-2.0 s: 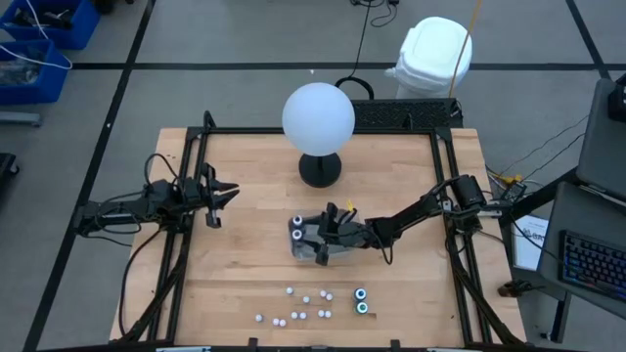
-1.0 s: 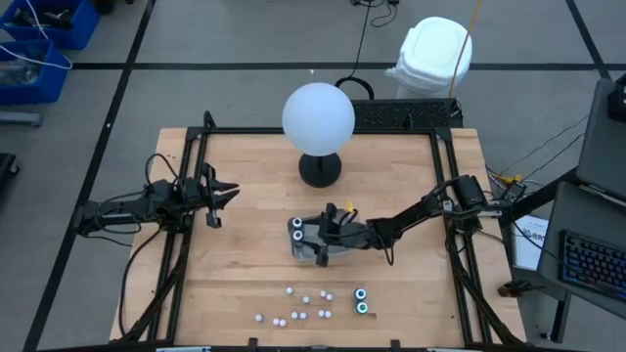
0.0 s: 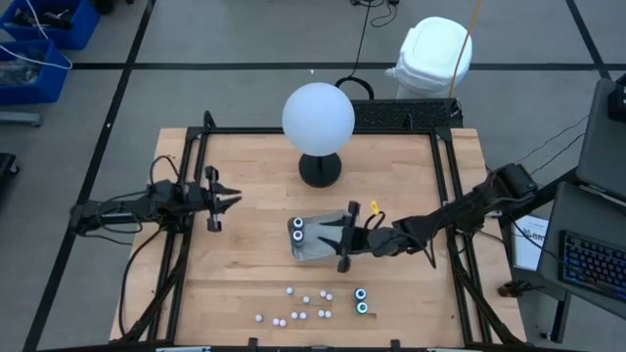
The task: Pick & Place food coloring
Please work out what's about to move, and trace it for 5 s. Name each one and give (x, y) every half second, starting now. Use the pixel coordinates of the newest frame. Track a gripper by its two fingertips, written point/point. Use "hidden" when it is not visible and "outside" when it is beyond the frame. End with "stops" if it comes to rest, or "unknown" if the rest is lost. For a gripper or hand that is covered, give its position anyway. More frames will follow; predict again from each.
robot's left gripper: (243, 193)/(244, 199) (250, 201)/(250, 205) (259, 222)/(259, 222) (265, 230)/(265, 231) (280, 234)/(279, 235) (290, 235)/(290, 237) (291, 227)/(291, 228) (290, 232)/(290, 233) (289, 235)/(288, 237) (285, 225)/(285, 226) (280, 225)/(280, 227)
robot's right gripper: (317, 236)/(319, 225) (338, 238)/(338, 238) (368, 232)/(368, 232) (366, 225)/(366, 225) (358, 221)/(358, 221) (355, 222)/(355, 222) (349, 233)/(349, 233) (355, 231)/(355, 231) (371, 234)/(371, 234) (364, 270)/(364, 270) (354, 321)/(354, 321)

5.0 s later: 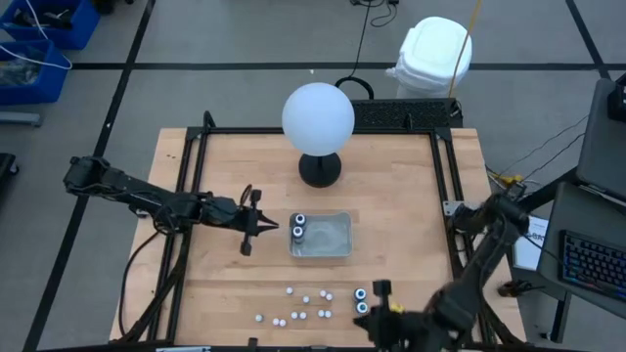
robot's right gripper: (354, 321)/(354, 321) (381, 321)/(381, 321) (364, 327)/(365, 320) (361, 330)/(364, 314) (372, 317)/(376, 300) (371, 314)/(376, 298) (359, 313)/(364, 297) (356, 312)/(361, 296) (357, 310)/(360, 299) (357, 310)/(360, 301) (354, 329)/(354, 319)

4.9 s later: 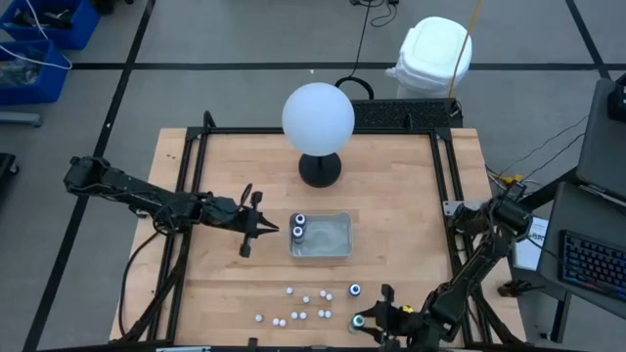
green food coloring bottle: (356, 323) (347, 288) (333, 252) (323, 229) (324, 225) (324, 219) (321, 220) (314, 224) stops
robot's right gripper: (354, 326)/(355, 317) (348, 295)/(348, 285) (324, 232)/(325, 223) (319, 230)/(320, 221) (317, 229)/(318, 220) (321, 217)/(323, 209) (316, 218)/(318, 211) (311, 223)/(313, 216) (306, 223)/(308, 216) (308, 222)/(310, 214) (307, 221)/(310, 211)

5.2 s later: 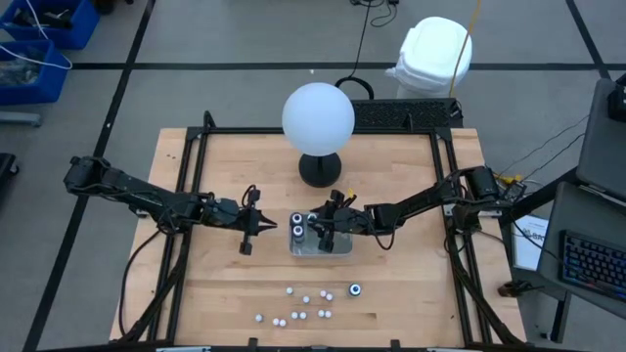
robot's left gripper: (278, 224)/(278, 226) (278, 224)/(278, 226) (278, 224)/(278, 226) (281, 223)/(281, 225) (282, 223)/(282, 224) (282, 222)/(282, 224) (283, 223)/(283, 225) (289, 227)/(289, 229) (304, 248)/(304, 250) (327, 280)/(326, 282) (355, 294)/(355, 299)
robot's right gripper: (307, 223)/(310, 210) (304, 223)/(308, 208) (303, 221)/(308, 206) (315, 222)/(319, 205) (344, 229)/(347, 215) (358, 221)/(359, 218) (360, 220)/(360, 220) (361, 222)/(361, 222) (378, 217)/(378, 217) (387, 220)/(387, 220) (398, 216)/(398, 216)

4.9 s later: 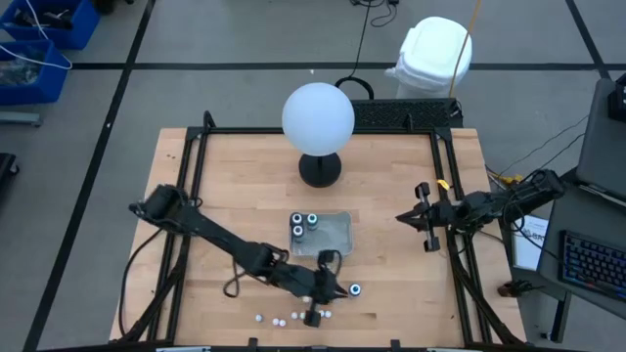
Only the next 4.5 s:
robot's left gripper: (350, 293)/(349, 296) (358, 282)/(355, 302) (360, 281)/(357, 302) (359, 277)/(356, 297) (359, 280)/(355, 300) (362, 279)/(358, 298) (359, 277)/(355, 296) (357, 276)/(352, 295) (356, 276)/(351, 295) (361, 281)/(355, 300)

